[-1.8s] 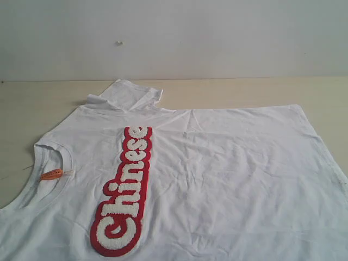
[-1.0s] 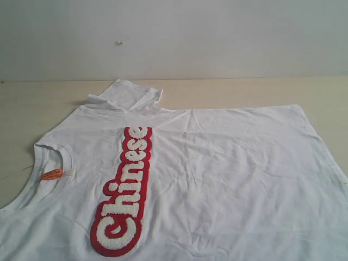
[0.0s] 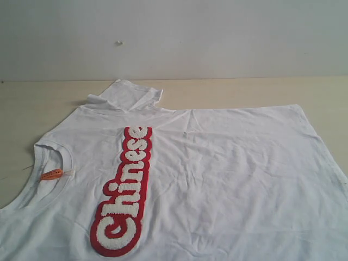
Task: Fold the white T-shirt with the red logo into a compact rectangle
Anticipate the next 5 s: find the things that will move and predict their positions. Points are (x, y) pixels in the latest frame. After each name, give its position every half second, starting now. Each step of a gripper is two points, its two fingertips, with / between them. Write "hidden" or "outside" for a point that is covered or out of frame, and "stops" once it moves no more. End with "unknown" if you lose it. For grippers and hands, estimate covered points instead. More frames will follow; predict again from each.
robot's left gripper: outside outside outside outside outside outside outside (27, 48)/(28, 49) (52, 90)/(52, 91) (59, 119)/(59, 119) (62, 152)/(62, 153)
robot's right gripper: outside outside outside outside outside outside outside (334, 13)/(334, 13) (282, 45)/(282, 45) (262, 96)/(262, 96) (256, 120)/(256, 120)

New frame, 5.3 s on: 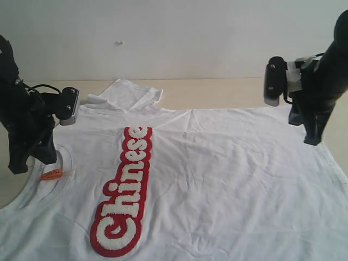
robot's left gripper: (53, 160)/(53, 161) (65, 163)/(64, 163) (44, 180)/(44, 180) (47, 162)/(42, 190) (47, 142)/(43, 170) (51, 153)/(46, 181) (53, 165)/(47, 192) (51, 139)/(50, 180) (52, 139)/(44, 185) (58, 157)/(51, 185) (58, 159)/(53, 187)
robot's right gripper: (291, 123)/(291, 123) (298, 155)/(299, 155) (315, 166)/(315, 166) (315, 172)/(314, 156) (314, 171)/(313, 154) (310, 169)/(311, 152) (307, 173)/(308, 156) (307, 173)/(308, 156) (307, 173)/(308, 156) (307, 173)/(308, 156) (306, 177)/(307, 160)

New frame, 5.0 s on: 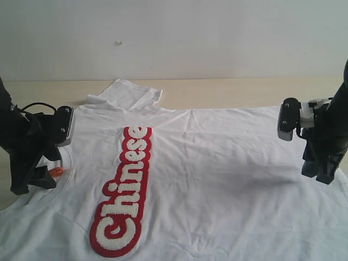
robot's left gripper: (58, 159)/(53, 187) (57, 157)/(54, 184) (59, 152)/(61, 178) (64, 151)/(67, 164) (66, 144)/(69, 156) (47, 159)/(45, 183) (46, 161)/(44, 185) (50, 155)/(48, 187) (56, 162)/(52, 194) (56, 182)/(55, 189) (57, 181)/(57, 182)
robot's right gripper: (306, 177)/(307, 160) (316, 194)/(317, 169) (316, 193)/(316, 168) (315, 192)/(316, 167) (315, 191)/(315, 166) (313, 186)/(314, 161) (314, 192)/(312, 158) (316, 197)/(313, 155) (319, 205)/(313, 163) (318, 206)/(312, 171) (313, 183)/(313, 181)

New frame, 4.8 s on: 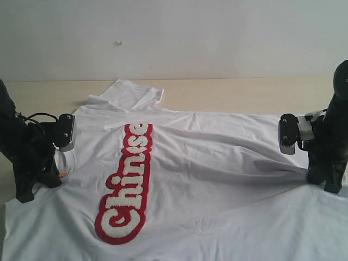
white T-shirt with red logo: (176, 183) (175, 179) (163, 170) (153, 153) (152, 116) (150, 91) (139, 82) (136, 106) (151, 131) (150, 119) (149, 90)
robot's left gripper: (57, 184)/(56, 185) (56, 161)/(55, 162) (57, 122)/(57, 123) (46, 98)/(47, 99) (27, 64)/(27, 65) (14, 24)/(14, 26) outside outside (57, 69)/(57, 70) (14, 52)/(14, 53) outside
robot's right gripper: (314, 188)/(313, 185) (310, 170)/(310, 168) (297, 139)/(297, 138) (302, 96)/(303, 94) (336, 70)/(337, 68) (347, 42)/outside outside outside (306, 89)/(308, 88) (313, 71)/(315, 70) outside

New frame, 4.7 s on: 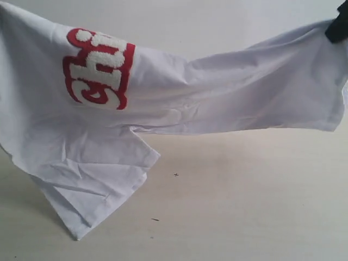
white T-shirt with red logo: (144, 104) (152, 80) (160, 56) (168, 33) (167, 71) (166, 109) (163, 134) (151, 103) (158, 141) (170, 196) (162, 173)
robot's left gripper: outside outside outside outside (15, 82)/(16, 83) (20, 106)/(20, 107) outside outside outside outside (8, 124)/(9, 126)
robot's right gripper: (332, 33)/(334, 33) (347, 17)/outside (341, 13)/(343, 12) (317, 1)/(319, 0) (310, 64)/(311, 63) (302, 109)/(303, 107) (335, 72)/(337, 72) outside outside (334, 138)/(335, 136) (294, 129)/(295, 128)

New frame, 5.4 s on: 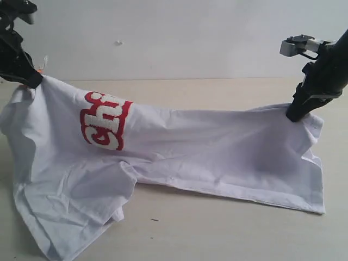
white T-shirt with red logo: (150, 154) (155, 153) (150, 150) (144, 151) (143, 149) (140, 145) (142, 146) (148, 148) stops
robot's left gripper: (36, 83)/(37, 84) (61, 108)/(61, 109) (56, 111)/(57, 111) (54, 106)/(55, 106) (52, 98)/(63, 105) (27, 71)/(54, 90) (24, 73)/(51, 91) (25, 73)/(52, 91) (90, 79)/(103, 88) (117, 79)/(125, 84) (137, 115)/(145, 121)
robot's right gripper: (289, 119)/(291, 119) (284, 120)/(285, 119) (277, 108)/(284, 104) (270, 117)/(293, 99) (270, 110)/(294, 91) (270, 111)/(294, 93) (264, 98)/(284, 85) (267, 99)/(294, 83) (266, 99)/(294, 83) (262, 98)/(289, 84) (262, 95)/(290, 81)

